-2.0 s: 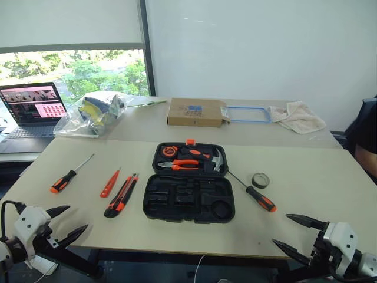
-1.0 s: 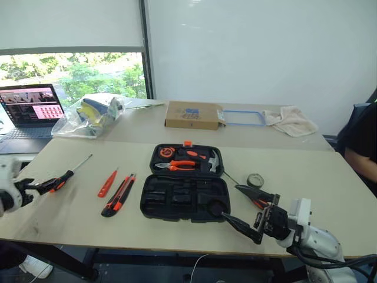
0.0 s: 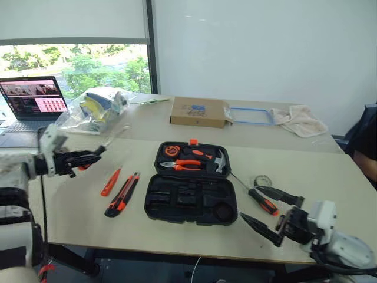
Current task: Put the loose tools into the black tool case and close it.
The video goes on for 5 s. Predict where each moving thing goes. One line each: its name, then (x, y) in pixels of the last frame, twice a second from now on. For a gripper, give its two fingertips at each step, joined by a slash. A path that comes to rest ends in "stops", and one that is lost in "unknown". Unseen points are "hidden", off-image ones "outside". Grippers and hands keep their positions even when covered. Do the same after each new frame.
black and orange screwdriver: (100, 151) (164, 175) (178, 180) stops
black and orange screwdriver: (254, 194) (254, 194) (254, 194) (254, 194) (254, 194) (254, 194) (255, 194) (256, 194) (257, 195) (248, 182) (214, 173)
left gripper: (96, 152)/(101, 157) (154, 172)/(154, 178) (169, 178)/(168, 184) (172, 178)/(171, 184) (176, 177)/(175, 182) (176, 177)/(173, 183) (153, 172)/(155, 180) (140, 182)/(144, 199) (127, 192)/(133, 219) stops
right gripper: (254, 187)/(240, 213) (264, 193)/(249, 219) (265, 197)/(248, 222) (262, 199)/(246, 225) (263, 200)/(246, 225) (277, 198)/(258, 220) (295, 204)/(274, 221) (279, 197)/(265, 210) (264, 190)/(256, 200) (253, 182)/(249, 190) (221, 171)/(219, 181)

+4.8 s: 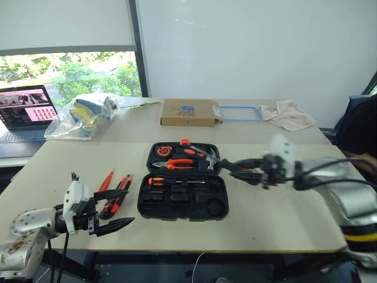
black and orange screwdriver: (179, 182) (179, 182) (179, 182) (179, 182) (174, 181) (172, 181) stops
black and orange screwdriver: (226, 164) (196, 186) (201, 186) (200, 185) (197, 186) (194, 186) (194, 187) (194, 189) (193, 189) (192, 189) (190, 189)
black tool case: (189, 184) (189, 184) (189, 184) (189, 184) (184, 183) (183, 183) stops
left gripper: (128, 192)/(135, 218) (128, 197)/(135, 223) (128, 197)/(135, 222) (127, 196)/(135, 222) (127, 196)/(135, 221) (127, 196)/(135, 221) (126, 196)/(135, 220) (125, 195)/(134, 219) (123, 196)/(133, 218) (113, 198)/(125, 219) (104, 200)/(117, 221)
right gripper: (232, 163)/(230, 174) (203, 182)/(203, 192) (208, 181)/(208, 191) (209, 180)/(208, 190) (205, 180)/(204, 192) (199, 176)/(201, 198) (195, 180)/(196, 195) (191, 184)/(191, 192) (190, 181)/(189, 185) (191, 185)/(189, 190) (191, 190)/(188, 195)

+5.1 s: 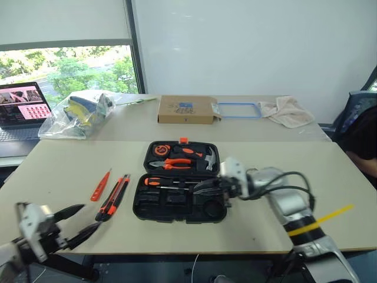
orange voltage tester pen: (108, 184) (108, 184) (104, 185) (103, 181) (150, 183) (169, 189) (166, 190) stops
left gripper: (85, 205)/(102, 222) (32, 220)/(58, 225) (91, 181)/(111, 185) (99, 181)/(107, 184) (142, 179)/(142, 188) (162, 184)/(162, 192) (162, 186)/(162, 193) (162, 185)/(160, 196) (167, 179)/(167, 189) (171, 182)/(170, 187) (173, 186)/(172, 190)
right gripper: (191, 187)/(190, 192) (237, 178)/(229, 203) (228, 171)/(220, 199) (230, 172)/(223, 201) (239, 180)/(233, 209) (242, 186)/(235, 216) (242, 187)/(234, 217) (241, 185)/(233, 215) (240, 184)/(232, 214) (237, 184)/(230, 214) (237, 184)/(229, 213)

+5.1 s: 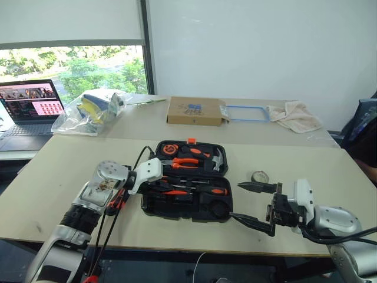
black and orange screwdriver: (177, 181) (177, 181) (177, 181) (177, 181) (177, 181) (177, 181) (177, 181) (177, 181) (184, 182) (187, 182) (183, 182)
black and orange screwdriver: (197, 189) (197, 189) (197, 189) (197, 189) (197, 189) (197, 189) (197, 189) (197, 189) (206, 190) (209, 189) (204, 189)
orange voltage tester pen: (168, 192) (168, 192) (168, 192) (168, 192) (168, 192) (168, 192) (168, 192) (168, 192) (175, 192) (178, 192) (173, 193)
orange and black utility knife: (120, 196) (120, 196) (120, 196) (120, 196) (117, 196) (110, 182) (136, 187) (173, 204) (180, 203) (184, 203) (178, 207)
black tool case: (187, 183) (187, 183) (187, 183) (187, 183) (187, 183) (187, 183) (187, 183) (188, 183) (194, 183) (197, 183) (193, 183)
left gripper: (173, 186)/(172, 190) (169, 189)/(168, 193) (85, 196)/(100, 210) (82, 196)/(101, 207) (115, 189)/(132, 194) (109, 176)/(121, 183) (135, 181)/(141, 191) (169, 199)/(170, 211) (175, 199)/(176, 211) (178, 199)/(179, 211) (186, 170)/(180, 196)
right gripper: (237, 185)/(229, 213) (236, 185)/(228, 214) (238, 185)/(230, 214) (238, 183)/(230, 212) (236, 183)/(227, 211) (237, 182)/(228, 210) (240, 184)/(231, 211) (246, 186)/(235, 214) stops

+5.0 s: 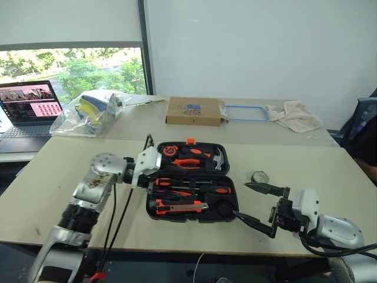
roll of black tape: (259, 180) (259, 180) (259, 180) (259, 180) (259, 180) (260, 179) (262, 179) (235, 187) (221, 203) (227, 206) (227, 208)
left gripper: (186, 170)/(180, 196) (167, 189)/(170, 195) (174, 198)/(176, 201) (176, 199)/(176, 202) (146, 182)/(150, 196) (139, 179)/(145, 201) (146, 176)/(153, 200) (149, 177)/(156, 203) (150, 181)/(156, 206) (145, 183)/(150, 209) (137, 182)/(142, 203)
right gripper: (244, 184)/(233, 211) (242, 186)/(232, 213) (242, 186)/(232, 213) (242, 187)/(231, 213) (282, 201)/(266, 223) (277, 192)/(266, 211) (259, 173)/(255, 188) (234, 186)/(229, 198) (220, 204)/(215, 213) (226, 202)/(223, 215) (230, 187)/(231, 209)

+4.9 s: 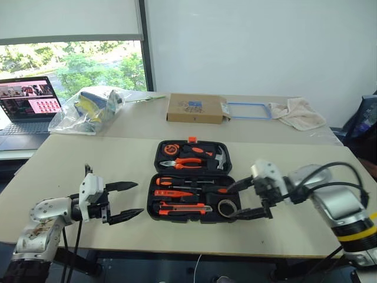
black and orange screwdriver: (183, 182) (183, 182) (179, 182) (176, 193) (175, 195) (175, 195) (175, 195) (176, 194) (177, 187) (177, 192) hidden
black and orange screwdriver: (204, 189) (204, 189) (201, 189) (198, 202) (198, 205) (198, 205) (198, 205) (198, 204) (200, 194) (201, 199) hidden
orange voltage tester pen: (173, 193) (173, 193) (170, 194) (165, 206) (164, 209) (164, 209) (164, 208) (165, 207) (168, 198) (169, 206) hidden
orange and black utility knife: (182, 209) (182, 209) (178, 209) (173, 223) (171, 227) (171, 227) (171, 227) (172, 224) (176, 212) (178, 222) hidden
roll of black tape: (227, 208) (227, 208) (223, 208) (221, 225) (220, 229) (220, 229) (220, 229) (220, 227) (223, 212) (226, 219) hidden
black tool case: (193, 183) (193, 183) (189, 183) (186, 195) (186, 198) (186, 198) (186, 197) (187, 196) (188, 183) (190, 193) (192, 214)
left gripper: (138, 184)/(144, 209) (132, 172)/(135, 178) (146, 175)/(145, 179) (147, 185)/(146, 190) (125, 187)/(131, 193) (134, 177)/(139, 181) (147, 170)/(148, 174) (149, 169)/(149, 173) (150, 166)/(149, 169) (142, 177)/(143, 180) (133, 195)/(138, 215)
right gripper: (227, 190)/(228, 216) (243, 175)/(242, 182) (231, 175)/(230, 179) (226, 187)/(226, 191) (242, 190)/(239, 199) (237, 176)/(234, 181) (220, 171)/(219, 175) (223, 173)/(222, 177) (225, 166)/(224, 169) (234, 173)/(233, 177) (241, 193)/(239, 210)

